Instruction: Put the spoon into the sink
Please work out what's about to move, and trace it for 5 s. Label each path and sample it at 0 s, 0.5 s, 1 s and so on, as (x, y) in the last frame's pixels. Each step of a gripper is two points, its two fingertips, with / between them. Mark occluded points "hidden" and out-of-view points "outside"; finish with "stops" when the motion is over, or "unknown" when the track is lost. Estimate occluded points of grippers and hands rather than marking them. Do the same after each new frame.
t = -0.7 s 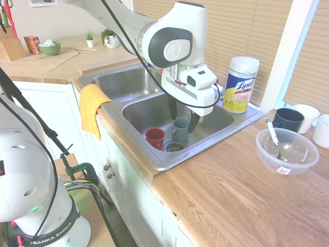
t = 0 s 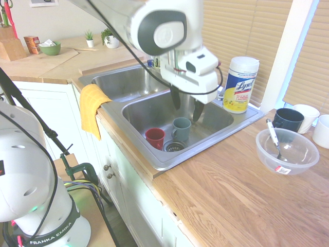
white-handled metal spoon: (276, 140) (276, 140) (276, 140) (276, 140) (276, 140) (276, 140) (276, 140) (276, 141) (279, 140) (283, 137) (287, 134)
gripper: (207, 120)/(190, 108) (254, 124)/(230, 105) (302, 151)/(273, 131) (309, 161)/(276, 147) (312, 160)/(280, 150) (305, 157)/(275, 150) (303, 153)/(273, 146) (298, 153)/(276, 147) (292, 154)/(282, 151) (291, 154)/(290, 154) (305, 143)/(305, 143)

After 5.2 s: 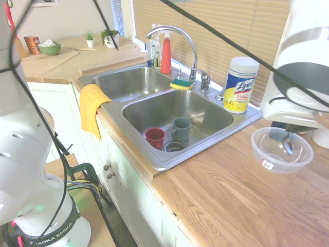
white-handled metal spoon: (288, 132) (248, 131) (223, 125) (197, 116) (187, 123) (184, 132) (185, 140) (187, 142) (188, 144) (189, 144) (192, 145)
gripper: (303, 135)/(303, 135) (255, 133)/(255, 133) (234, 130)/(234, 130) (208, 121)/(208, 121) (189, 122)/(189, 122) (193, 142)/(193, 142) (195, 147)/(195, 147) (197, 149)/(197, 149) (198, 153)/(198, 153) (198, 153)/(198, 153) (201, 155)/(201, 155)

